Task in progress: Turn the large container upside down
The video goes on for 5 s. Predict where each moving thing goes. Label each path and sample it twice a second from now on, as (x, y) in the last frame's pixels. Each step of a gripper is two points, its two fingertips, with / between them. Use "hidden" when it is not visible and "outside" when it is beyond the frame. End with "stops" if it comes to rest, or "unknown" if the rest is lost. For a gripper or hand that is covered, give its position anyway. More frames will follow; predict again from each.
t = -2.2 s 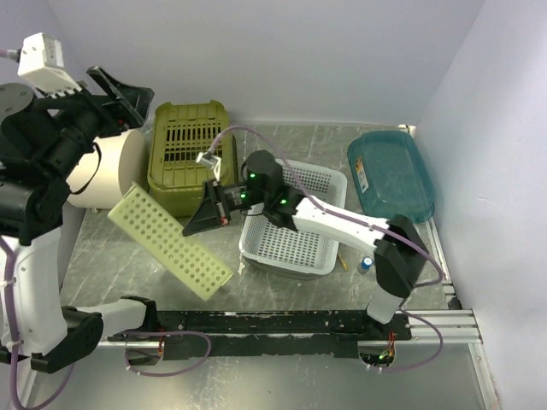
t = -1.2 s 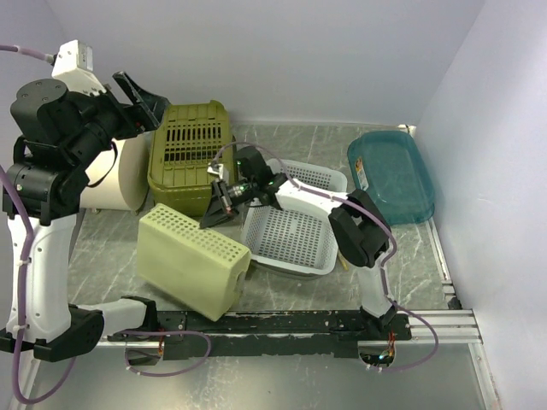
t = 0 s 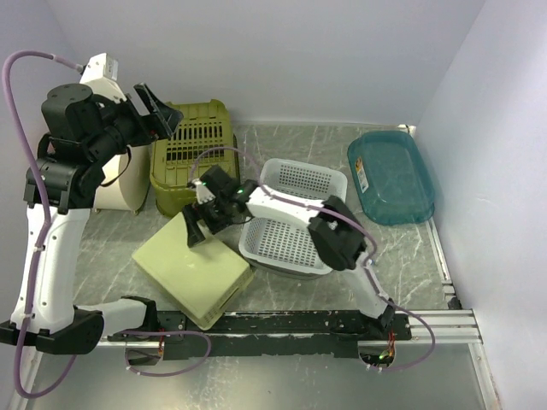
pale green perforated basket: (193, 270) (174, 273) (178, 268) (168, 267) (138, 261) stops
white perforated basket: (293, 217) (293, 217) (302, 215) (304, 214) (304, 214) (304, 214) (301, 202) (298, 186) (294, 171) (352, 137) (366, 127)
dark gray plastic tub: (292, 224) (292, 224) (301, 222) (303, 221) (303, 221) (303, 221) (303, 220) (303, 220) (303, 219) (302, 219) (296, 227)
robot's left gripper: (153, 120)/(182, 114) (151, 120)/(181, 115) (154, 123)/(183, 118) (156, 124)/(185, 119) (158, 125)/(186, 120) (174, 134)/(202, 131) (190, 162)/(218, 160) (190, 163)/(218, 162) (212, 176)/(237, 176) (268, 214)/(292, 218) (275, 259)/(297, 268)
robot's right gripper: (188, 246)/(208, 235) (169, 249)/(188, 232) (215, 268)/(234, 250) (204, 274)/(223, 256) (171, 264)/(188, 246) (260, 168)/(291, 167) (251, 205)/(277, 205) (265, 197)/(269, 197) (280, 162)/(283, 163) (354, 118)/(358, 119) (359, 109)/(362, 111)

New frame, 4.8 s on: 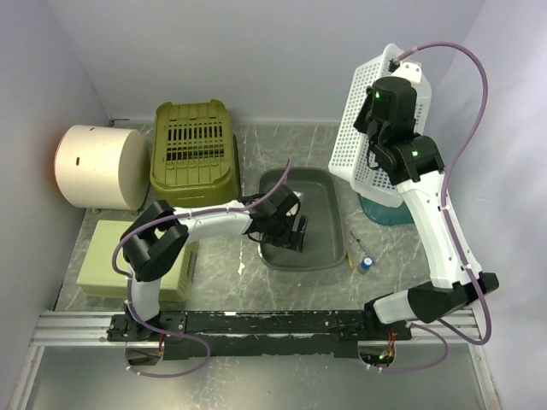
white perforated basket: (379, 128) (346, 125) (329, 133) (313, 142) (307, 156) (311, 164) (300, 157) stops
dark gray plastic tub: (302, 219) (288, 240) (287, 245) (285, 250) (285, 255) (287, 259) (287, 260) (287, 260) (287, 260) (287, 260) (289, 254)
robot's left gripper: (279, 245)/(301, 252) (258, 279)/(281, 289) (267, 250)/(293, 260) (245, 207)/(273, 212) (244, 206)/(272, 210) (251, 208)/(278, 212) (252, 208)/(279, 212) (254, 205)/(282, 210) (271, 216)/(298, 224) (279, 217)/(305, 224) (281, 217)/(307, 224)
robot's right gripper: (364, 109)/(368, 110) (343, 105)/(346, 107) (321, 94)/(322, 97) (322, 125)/(322, 127) (329, 156)/(329, 158) (333, 166)/(332, 177) (318, 157)/(318, 173) (309, 157)/(323, 179) (317, 186)/(342, 198) (323, 228)/(338, 230) (329, 237)/(330, 237)

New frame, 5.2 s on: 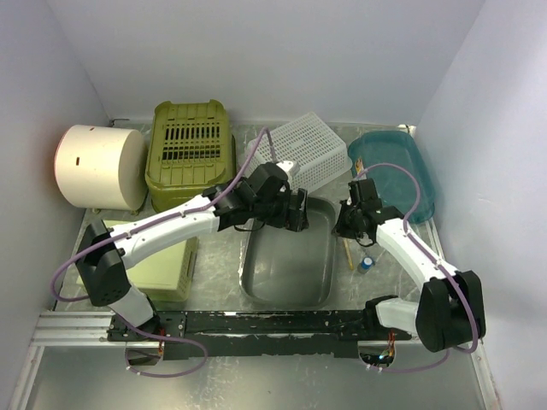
dark gray plastic tub: (290, 251) (285, 249) (284, 249) (310, 243) (308, 243) (291, 233) (287, 229) (288, 225) (290, 222) (311, 251) (313, 252)
robot's left gripper: (282, 219)/(308, 226) (296, 240)/(321, 254) (310, 260)/(330, 275) (332, 267)/(333, 268) (321, 240)/(322, 240) (293, 228)/(293, 227) (288, 222)/(291, 218) (279, 215)/(285, 214) (269, 196)/(279, 196) (245, 218)/(258, 219) (223, 165)/(252, 168)
robot's right gripper: (335, 233)/(336, 233) (331, 217)/(357, 232) (381, 194)/(405, 217) (386, 189)/(410, 213) (394, 152)/(417, 178) (387, 154)/(408, 180) (384, 156)/(404, 181) (380, 158)/(400, 182) (377, 158)/(397, 182) (374, 159)/(394, 182) (369, 168)/(389, 189)

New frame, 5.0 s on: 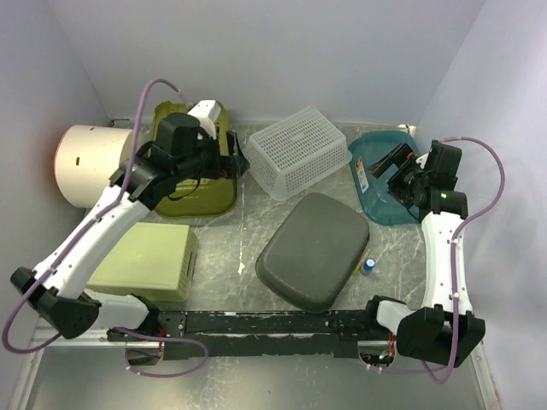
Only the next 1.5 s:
robot's left gripper: (219, 163)/(248, 165) (198, 176)/(229, 175) (193, 173)/(225, 171) (194, 172)/(225, 171)

